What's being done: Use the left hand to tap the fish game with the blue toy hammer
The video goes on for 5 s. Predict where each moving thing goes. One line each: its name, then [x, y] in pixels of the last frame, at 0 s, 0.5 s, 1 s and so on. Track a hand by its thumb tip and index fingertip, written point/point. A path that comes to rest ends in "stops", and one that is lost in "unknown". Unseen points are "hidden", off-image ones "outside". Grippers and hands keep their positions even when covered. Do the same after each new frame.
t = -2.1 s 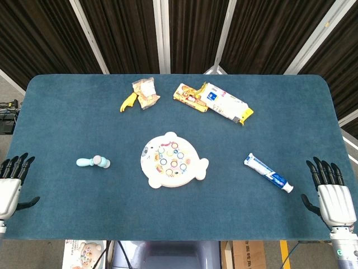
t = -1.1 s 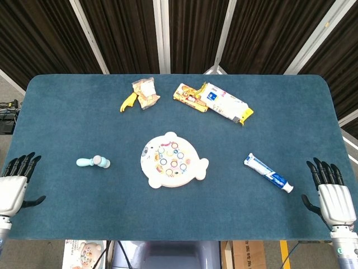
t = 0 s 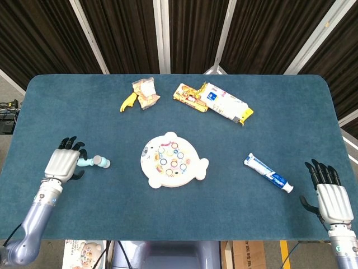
blue toy hammer: [94, 162] [94, 162] [94, 162] [94, 162] [94, 162] [96, 161] [104, 156] [117, 150] [139, 140] [153, 140] [153, 142]
left robot hand: [83, 171]/[86, 158] [88, 167]/[91, 156] [93, 166]/[96, 155] [96, 166]/[98, 155] [96, 166]/[98, 156] [98, 165]/[100, 155] [106, 162]/[107, 151] [118, 155]/[121, 145] [140, 145]/[144, 134] [153, 146]/[158, 134] [153, 148]/[158, 136]

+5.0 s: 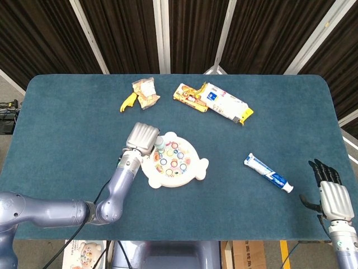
blue toy hammer: [153, 142] [153, 144] [159, 142] [164, 143] [165, 145] [160, 143] [141, 145] [111, 157] [106, 163] stops
left robot hand: [153, 148]/[158, 136] [153, 150]/[158, 138] [159, 147]/[164, 136] [164, 150]/[169, 138] [165, 151]/[170, 139] [161, 149]/[166, 138] [142, 151]/[147, 139] [113, 163]/[117, 151] [108, 168]/[112, 157] stops

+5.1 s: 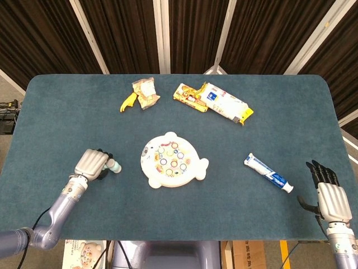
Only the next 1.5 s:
left robot hand: [107, 171]/[112, 158] [104, 173]/[109, 159] [99, 176]/[103, 160] [93, 178]/[98, 161]

